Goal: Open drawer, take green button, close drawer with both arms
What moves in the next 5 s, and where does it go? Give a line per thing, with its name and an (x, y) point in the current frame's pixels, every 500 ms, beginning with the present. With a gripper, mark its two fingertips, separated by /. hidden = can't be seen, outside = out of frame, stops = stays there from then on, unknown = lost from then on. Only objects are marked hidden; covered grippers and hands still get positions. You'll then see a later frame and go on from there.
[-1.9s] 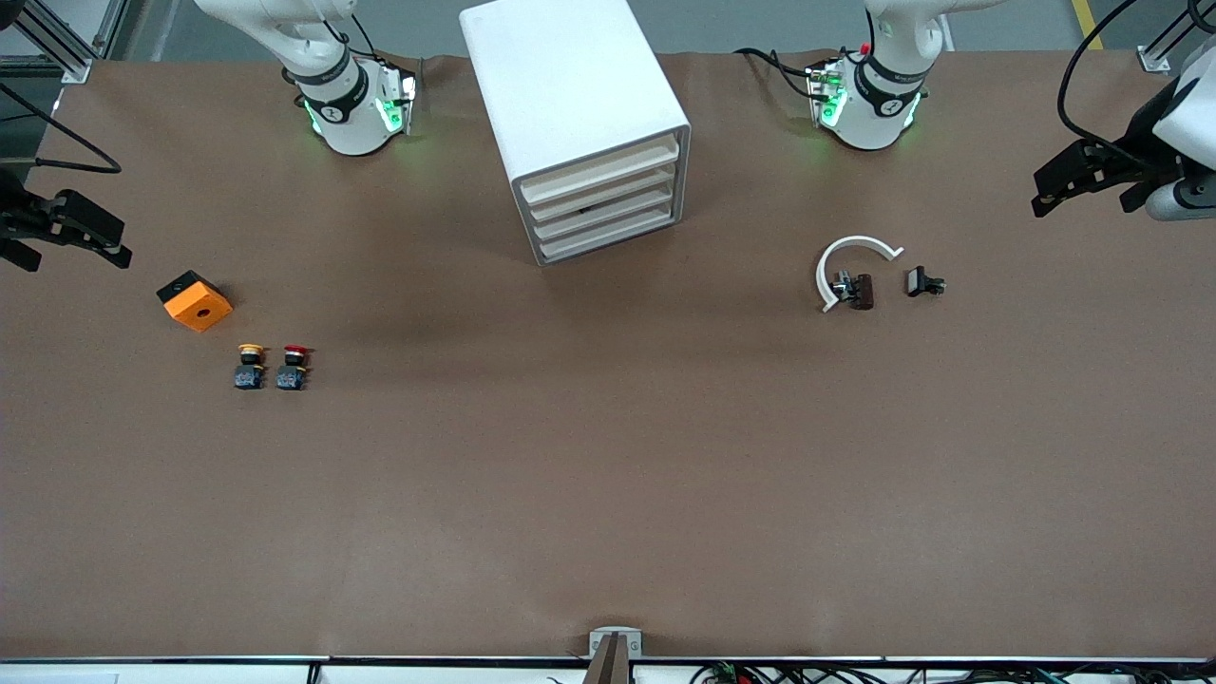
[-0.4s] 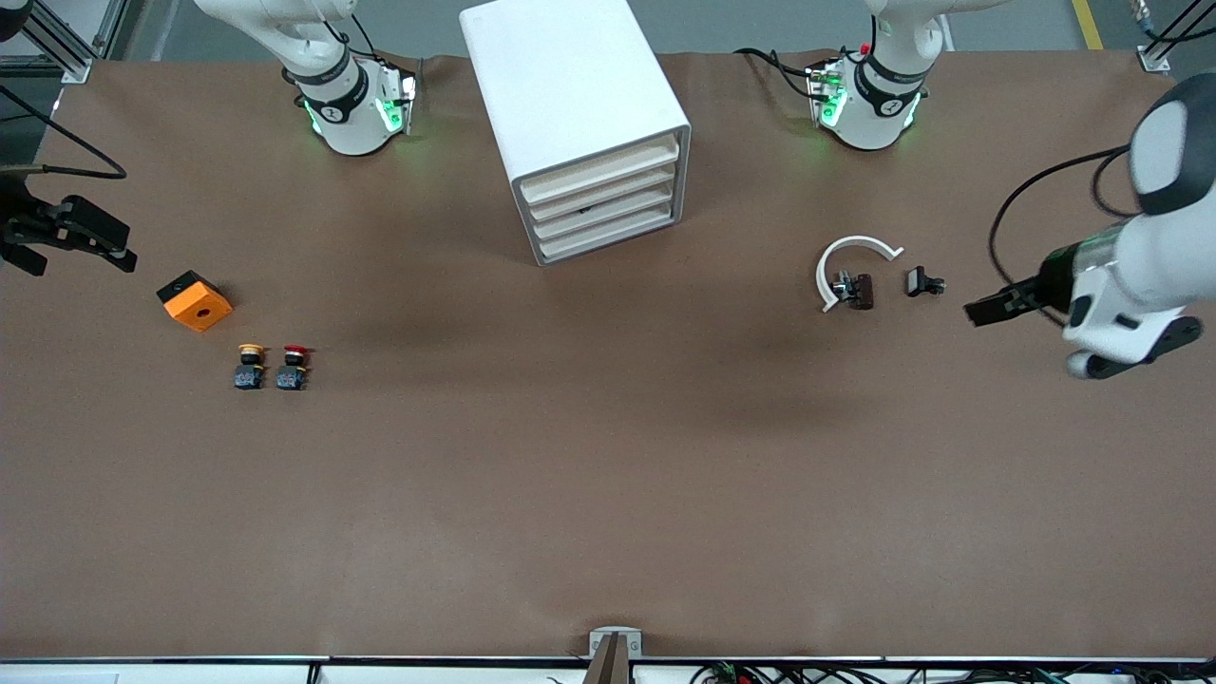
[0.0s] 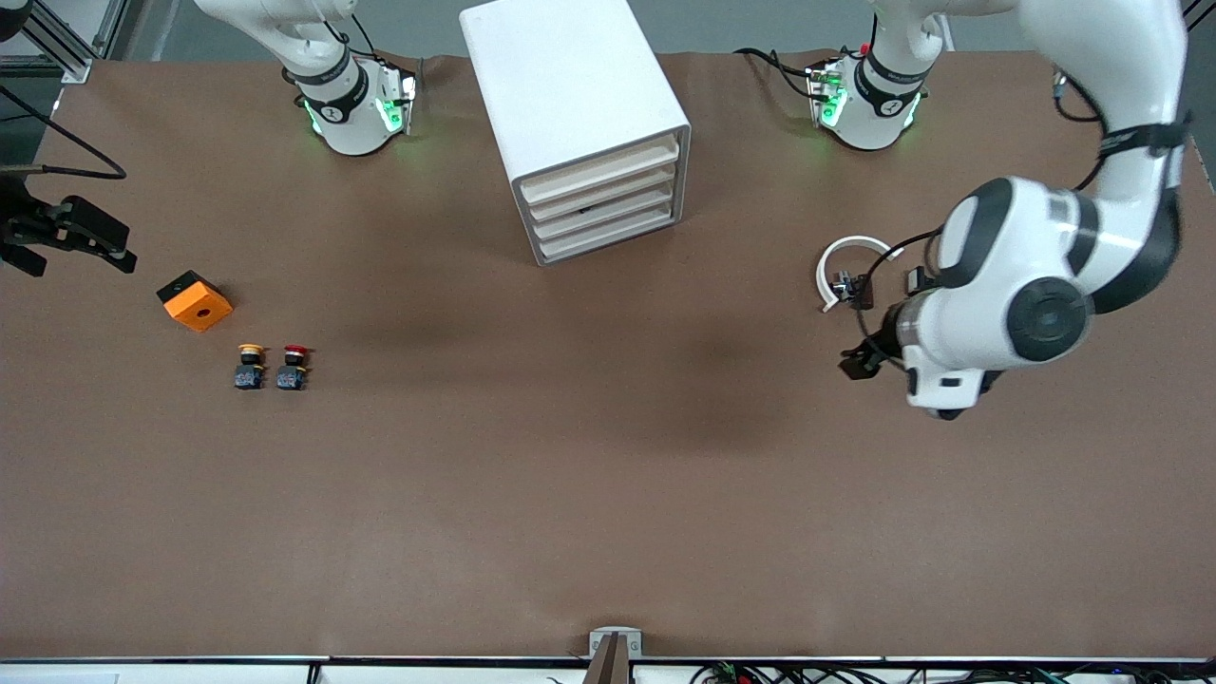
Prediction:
robot's left gripper: (845, 357)/(887, 314) (768, 380)/(789, 331) (700, 346)/(707, 297) (642, 284)/(648, 239) (618, 251)/(618, 219) (615, 237)/(612, 216) (614, 231)/(611, 214) (614, 229)/(611, 213) (612, 222)/(610, 206) (607, 207)/(606, 200) (609, 209)/(609, 205)
robot's right gripper: (47, 269)/(131, 266) (46, 269)/(130, 266) (45, 269)/(129, 266) (48, 270)/(132, 266) (58, 274)/(141, 270) (81, 278)/(163, 271) (110, 284)/(193, 274) (121, 287)/(203, 276) (121, 287)/(203, 276) (150, 287)/(228, 275) (206, 277)/(280, 274)

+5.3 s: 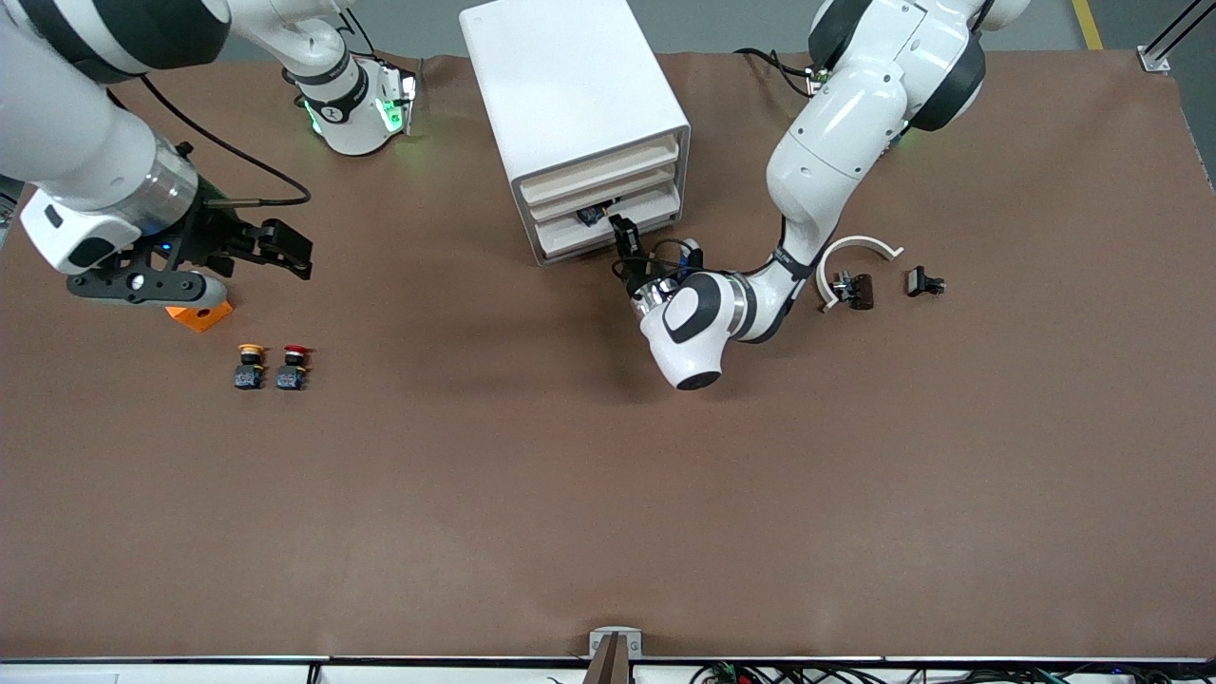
white drawer: (602, 211) (611, 231) stops
green push button: (597, 211) (610, 235) (610, 241) (610, 241) (610, 241) (610, 241) hidden hidden hidden hidden hidden
robot's left gripper: (613, 219)/(612, 216) (626, 251)/(626, 247) (623, 278)/(620, 260) (648, 332)/(643, 290) (758, 407)/(764, 345) (863, 424)/(891, 368) (952, 418)/(1004, 373) (1054, 381)/(1124, 350) (1100, 320)/(1183, 302) (1112, 248)/(1191, 230) (1095, 223)/(1176, 207)
robot's right gripper: (236, 269)/(308, 271) (319, 241)/(387, 256) (411, 221)/(471, 249) (487, 220)/(535, 258) (536, 245)/(578, 284) (564, 246)/(604, 282) (576, 238)/(617, 271) (575, 239)/(616, 270) (579, 238)/(620, 267) (585, 240)/(626, 268) (590, 246)/(620, 265)

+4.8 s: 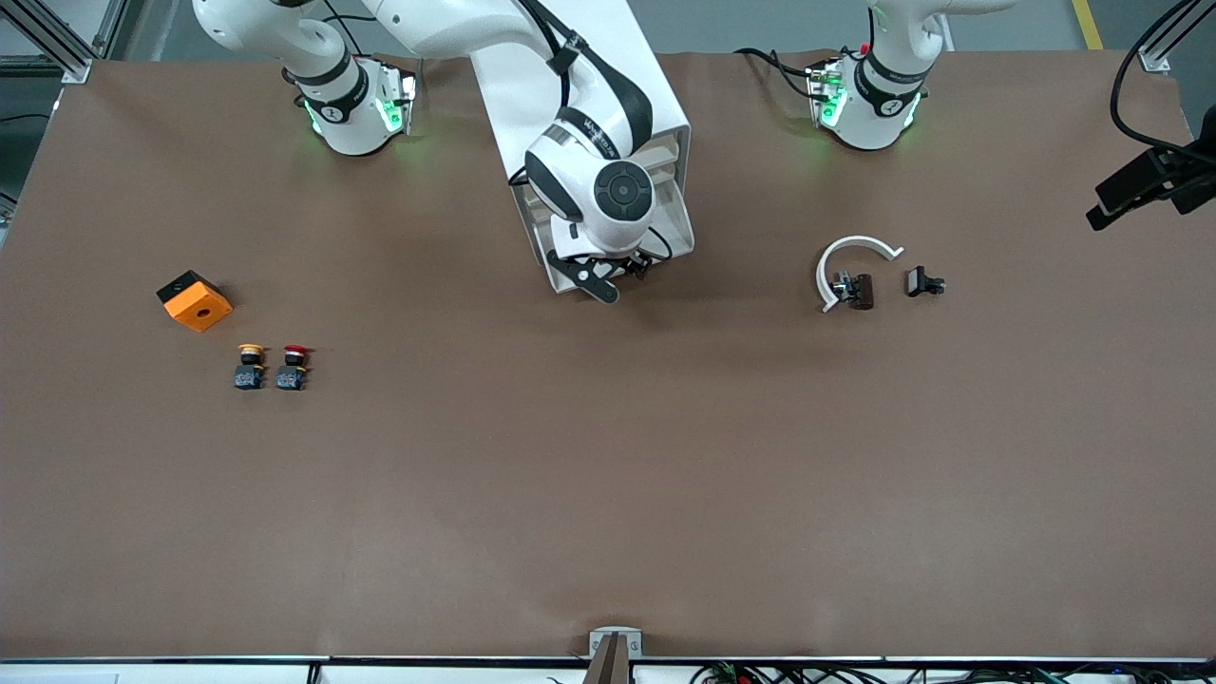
green push button: hidden hidden hidden hidden hidden hidden hidden hidden (471, 269) (386, 288) (316, 308)
robot's left gripper: (1094, 225)/(1174, 209) (1095, 224)/(1175, 207) (1094, 221)/(1175, 205) (1090, 220)/(1170, 204) (1078, 220)/(1158, 205) (1073, 220)/(1154, 205) (1070, 219)/(1150, 205) (1060, 220)/(1140, 207) (1034, 229)/(1113, 218) (986, 263)/(1062, 256) (881, 330)/(941, 304)
robot's right gripper: (586, 241)/(625, 267) (591, 245)/(616, 262) (591, 243)/(616, 259) (593, 241)/(618, 257) (596, 243)/(616, 253) (598, 241)/(618, 251) (565, 247)/(586, 261) (517, 261)/(540, 276) (450, 275)/(476, 285) (363, 300)/(392, 303) (297, 325)/(326, 323)

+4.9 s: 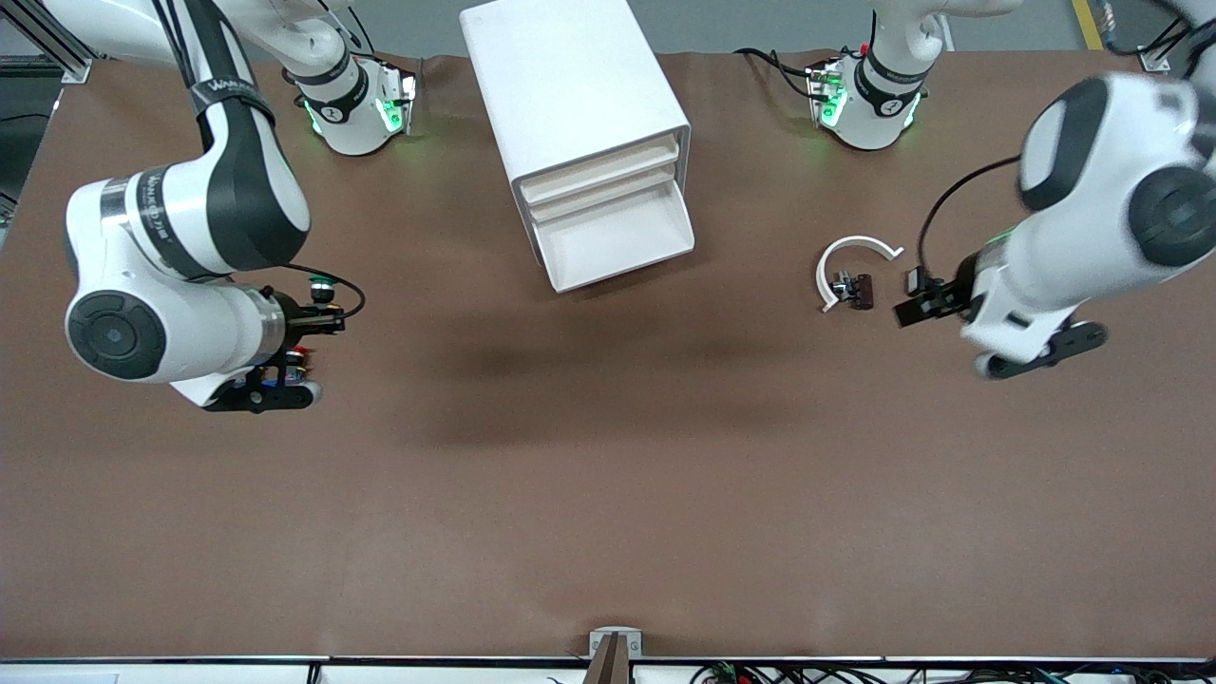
white drawer: (614, 237) (614, 237) (614, 237) (614, 237) (612, 232) (605, 216) (601, 208) (597, 199) stops
green push button: (321, 300) (291, 345) (296, 373) (302, 396) (310, 391) (319, 385) (324, 383) stops
robot's left gripper: (905, 316)/(969, 293) (785, 373)/(834, 342) (699, 363)/(747, 340) (643, 330)/(689, 312) (610, 284)/(656, 271) (598, 253)/(644, 241) (587, 232)/(632, 220) (577, 243)/(621, 226) (628, 338)/(673, 313) (736, 401)/(783, 368) (874, 391)/(926, 356)
robot's right gripper: (304, 319)/(334, 318) (268, 370)/(297, 367) (263, 418)/(291, 414) (285, 418)/(311, 414) (297, 407)/(320, 403) (305, 396)/(328, 393) (309, 386)/(331, 382) (311, 386)/(333, 382) (308, 387)/(338, 383) (293, 391)/(344, 383) (276, 395)/(330, 388)

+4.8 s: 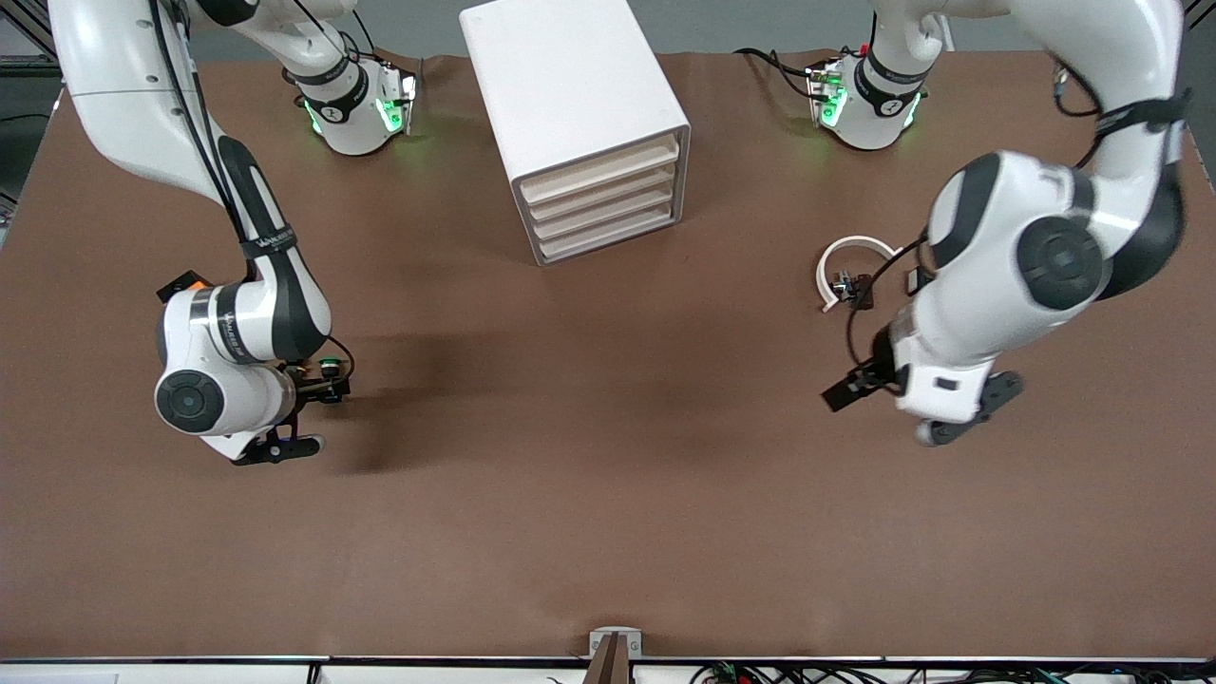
robot's left gripper: (829, 400)/(879, 367) (949, 350)/(1007, 313) (1056, 287)/(1131, 260) (1085, 249)/(1169, 230) (1094, 206)/(1183, 194) (1081, 207)/(1169, 196) (1063, 216)/(1149, 207) (1062, 216)/(1147, 207) (1044, 211)/(1125, 204) (1025, 203)/(1105, 198) (1025, 200)/(1106, 195)
robot's right gripper: (282, 394)/(336, 387) (267, 394)/(323, 389) (249, 379)/(310, 378) (227, 355)/(292, 353) (160, 306)/(231, 308) (113, 250)/(187, 254) (72, 213)/(151, 218) (75, 202)/(152, 208) (51, 195)/(131, 202) stops

